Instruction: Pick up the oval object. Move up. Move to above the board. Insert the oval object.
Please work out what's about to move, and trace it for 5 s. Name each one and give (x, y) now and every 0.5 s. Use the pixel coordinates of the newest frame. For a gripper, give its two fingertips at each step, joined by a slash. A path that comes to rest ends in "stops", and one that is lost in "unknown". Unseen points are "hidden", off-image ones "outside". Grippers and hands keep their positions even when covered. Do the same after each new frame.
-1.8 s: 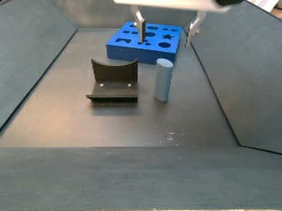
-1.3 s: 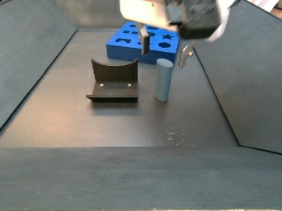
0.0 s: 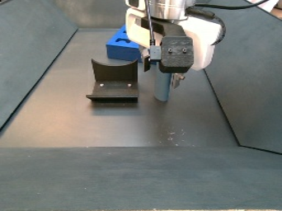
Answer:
light blue oval peg: (163, 80) (163, 79) (160, 77) (159, 74) (159, 67) (159, 56) (159, 38) (159, 18) hidden hidden hidden
gripper: (148, 72)/(173, 85) (150, 71)/(166, 80) (152, 72)/(163, 78) (152, 71)/(163, 77) (150, 68)/(160, 75) (152, 51)/(164, 57) (150, 29)/(163, 35) outside outside outside outside

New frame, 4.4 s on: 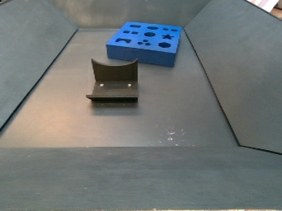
light blue oval peg: hidden hidden hidden hidden hidden (149, 1) (150, 3) (152, 6) (154, 9) (154, 11) (153, 13)
gripper: outside outside outside outside outside outside outside outside (148, 3)/(159, 3) (149, 7)/(159, 7) (148, 9)/(158, 9)

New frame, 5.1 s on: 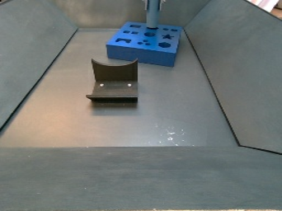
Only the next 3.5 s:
light blue oval peg: (153, 13) (152, 13) (153, 15) (154, 16) (155, 19) (158, 22) (156, 24) (154, 27)
gripper: (148, 9)/(158, 9) (147, 9)/(157, 10) (148, 10)/(158, 11) (149, 13)/(159, 13) (149, 18)/(159, 18) (153, 20)/(163, 20) (151, 20)/(161, 21) (148, 26)/(158, 26)

